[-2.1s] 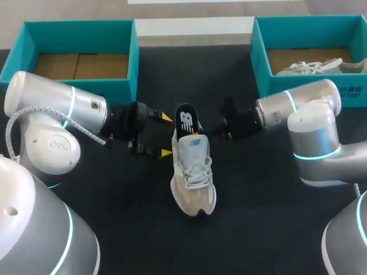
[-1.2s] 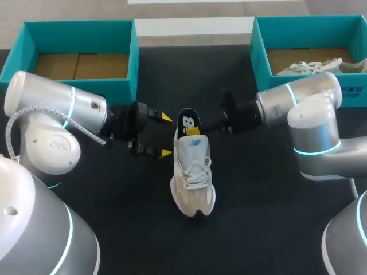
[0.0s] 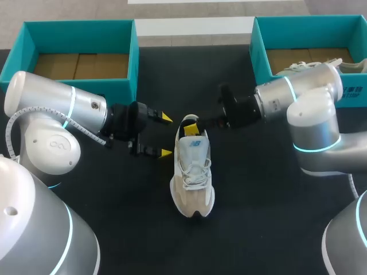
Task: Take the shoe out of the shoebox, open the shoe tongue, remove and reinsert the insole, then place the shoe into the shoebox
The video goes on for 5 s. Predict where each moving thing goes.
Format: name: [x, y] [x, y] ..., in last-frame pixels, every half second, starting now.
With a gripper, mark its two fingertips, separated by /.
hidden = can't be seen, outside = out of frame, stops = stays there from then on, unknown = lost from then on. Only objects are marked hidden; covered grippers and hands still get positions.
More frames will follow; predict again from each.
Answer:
robot's left gripper: [170, 126]/[170, 154] [170, 126]/[170, 154] [170, 126]/[170, 154] [170, 126]/[170, 154] [170, 126]/[170, 154] [169, 124]/[169, 152] [149, 110]/[149, 139] [133, 102]/[136, 131] [116, 91]/[123, 119] stops
robot's right gripper: [185, 134]/[185, 132] [184, 140]/[185, 140] [181, 129]/[182, 125] [190, 103]/[192, 97] [203, 108]/[203, 107] [204, 107]/[204, 107] [202, 123]/[202, 123] [193, 133]/[193, 133] [193, 132]/[193, 132] [193, 140]/[193, 140] [191, 149]/[191, 149]

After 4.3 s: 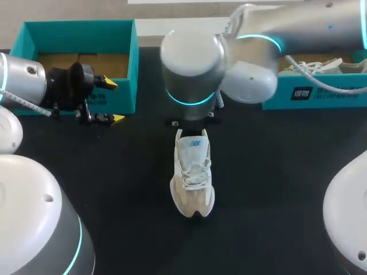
robot's right gripper: [193, 139]/[193, 139] [191, 144]/[191, 144] [193, 152]/[193, 152] [194, 141]/[194, 141] [193, 145]/[193, 145] [191, 146]/[191, 146] [193, 156]/[193, 156] [184, 157]/[199, 157] [177, 157]/[207, 157] [177, 149]/[207, 149] [177, 138]/[208, 138]

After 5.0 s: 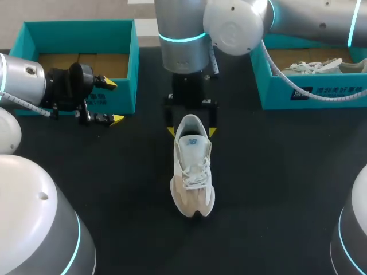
white and beige sneaker: [193, 167] [193, 167] [193, 167] [193, 167] [193, 167] [193, 167] [193, 167] [193, 167] [193, 167] [193, 167] [194, 156]
black insole with white logo: [193, 170] hidden hidden hidden hidden [193, 170] [193, 170] [193, 170] [193, 170] [193, 170] [194, 158]
robot's right gripper: [177, 138]/[208, 138] [182, 147]/[199, 147] [188, 153]/[199, 153] [187, 148]/[198, 149] [188, 146]/[202, 145] [178, 140]/[206, 127] [180, 132]/[203, 110] [186, 135]/[195, 107] [191, 137]/[187, 115] [195, 132]/[194, 120] [195, 129]/[195, 124]

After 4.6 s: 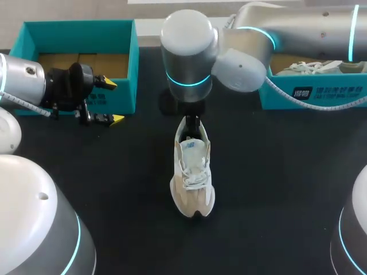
white and beige sneaker: [193, 167] [194, 153] [195, 139] [201, 122] [224, 95] [242, 75] [254, 68] [297, 39] [292, 36] [315, 30] [329, 26]
black insole with white logo: [193, 170] [194, 156] [195, 142] [201, 125] [224, 99] [242, 79] [254, 72] [297, 43] [291, 40] [315, 34] [330, 32]
robot's right gripper: [194, 134]/[194, 119] [194, 127]/[195, 124] [194, 93]/[194, 89] [196, 80]/[196, 76] [223, 57]/[224, 53] [247, 39]/[248, 35] [256, 31]/[257, 28] [298, 5]/[298, 2] [296, 4]/[297, 0] [316, 0]/outside outside

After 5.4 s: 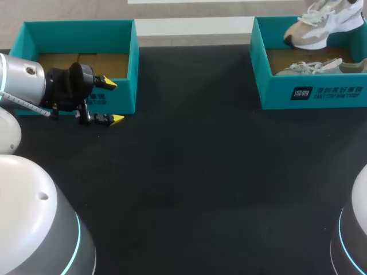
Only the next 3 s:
white and beige sneaker: [326, 22] [317, 11] [317, 13] [318, 23] [315, 35] [313, 44] [312, 48]
robot's right gripper: [360, 4]/[363, 2] [361, 5]/[365, 4] [362, 6]/[366, 5] [362, 22]/[365, 21] [357, 32]/[361, 31] [351, 45]/[354, 44] [351, 51]/[356, 50]

